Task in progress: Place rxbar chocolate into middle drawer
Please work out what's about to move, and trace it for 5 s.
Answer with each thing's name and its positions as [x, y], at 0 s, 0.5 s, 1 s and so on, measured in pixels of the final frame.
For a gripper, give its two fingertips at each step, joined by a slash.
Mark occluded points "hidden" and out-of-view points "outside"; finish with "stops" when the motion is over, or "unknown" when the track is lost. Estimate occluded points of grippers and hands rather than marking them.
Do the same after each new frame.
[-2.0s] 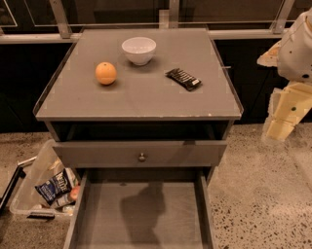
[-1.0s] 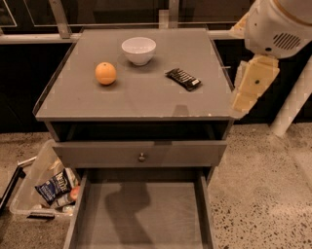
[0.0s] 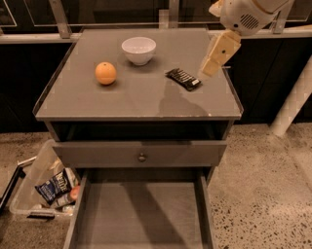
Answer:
robot gripper with yellowish fingers: [203, 78]/[206, 60] [199, 77]/[204, 59] [196, 75]/[201, 58] [189, 80]/[195, 63] [184, 83]/[191, 67] [179, 86]/[187, 70] [175, 88]/[184, 72] [174, 89]/[184, 73] [174, 89]/[185, 73] [175, 89]/[185, 74] [176, 87]/[185, 75]

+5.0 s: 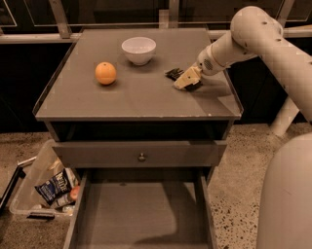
black rxbar chocolate bar: [184, 79] [183, 78] [183, 78] [185, 79] [192, 82] [198, 86] [208, 89] [214, 99] [216, 120] [210, 148] [205, 161]
robot gripper with yellowish fingers: [176, 87]/[185, 75] [179, 83]/[184, 77] [179, 83]/[184, 77] [181, 84]/[186, 78] [187, 87]/[193, 80] [194, 90]/[199, 82] [204, 94]/[209, 85] [211, 104]/[216, 93] [213, 126]/[218, 113] [207, 154]/[213, 137] [203, 168]/[207, 151]

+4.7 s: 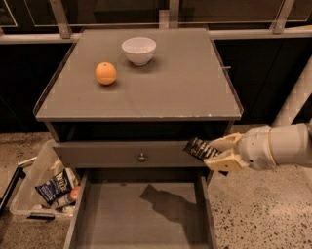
black rxbar chocolate bar: [208, 156] [204, 164] [196, 170] [186, 178] [176, 192] [179, 192] [177, 193] [172, 197] [166, 203] [165, 205] [163, 208]
robot gripper with yellowish fingers: [205, 162]/[210, 145] [201, 170]/[206, 154] [193, 176]/[198, 160] [182, 183]/[187, 168] [173, 198]/[177, 182] [175, 198]/[180, 183] [173, 200]/[178, 186] [169, 205]/[173, 190] [163, 211]/[168, 196] [162, 213]/[166, 198] [160, 215]/[164, 200]

